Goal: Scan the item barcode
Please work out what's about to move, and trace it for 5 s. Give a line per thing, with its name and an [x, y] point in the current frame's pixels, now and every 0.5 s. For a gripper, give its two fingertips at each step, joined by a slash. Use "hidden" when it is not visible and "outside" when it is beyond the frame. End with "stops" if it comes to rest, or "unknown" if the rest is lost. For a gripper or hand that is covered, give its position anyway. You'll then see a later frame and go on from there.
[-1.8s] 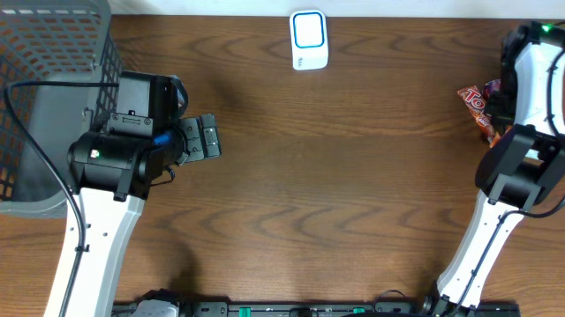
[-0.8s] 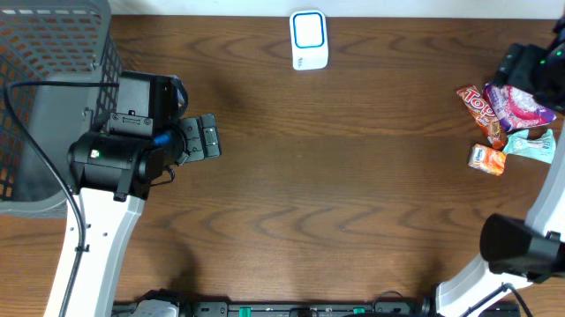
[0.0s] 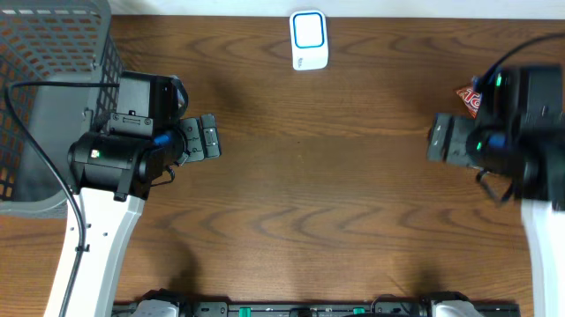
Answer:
right gripper: [431, 139]/[483, 146] [421, 169]/[473, 171] [416, 170]/[467, 172] [414, 177]/[464, 181] [413, 184]/[464, 188] [416, 190]/[467, 194] [418, 193]/[470, 195] [411, 189]/[463, 189] [405, 182]/[458, 181] [404, 178]/[457, 176] [402, 175]/[455, 172]

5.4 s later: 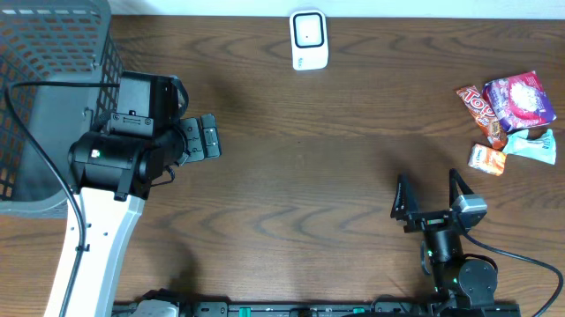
right gripper: [400, 173]/[453, 168] [398, 177]/[450, 173] [400, 180]/[451, 176] [408, 179]/[461, 177] [418, 177]/[471, 179] stops

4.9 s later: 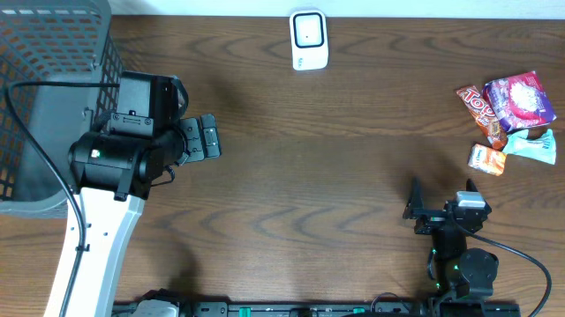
left gripper: [159, 139]/[212, 131] [159, 139]/[212, 131] [159, 139]/[212, 131] [159, 139]/[212, 131] [159, 139]/[212, 131] [159, 139]/[212, 131] [159, 139]/[212, 131] [159, 139]/[212, 131] [159, 139]/[212, 131] [159, 144]/[212, 136] [158, 151]/[211, 144]

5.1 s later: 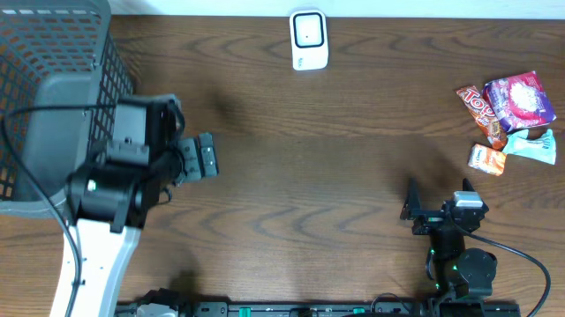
left gripper: [158, 152]/[211, 145] [155, 180]/[207, 173] [152, 193]/[204, 189] [152, 198]/[203, 195] [151, 191]/[202, 189] [147, 180]/[198, 178] [147, 172]/[198, 173] [148, 166]/[200, 170] [150, 171]/[201, 174] [151, 176]/[202, 178] [151, 176]/[202, 178]

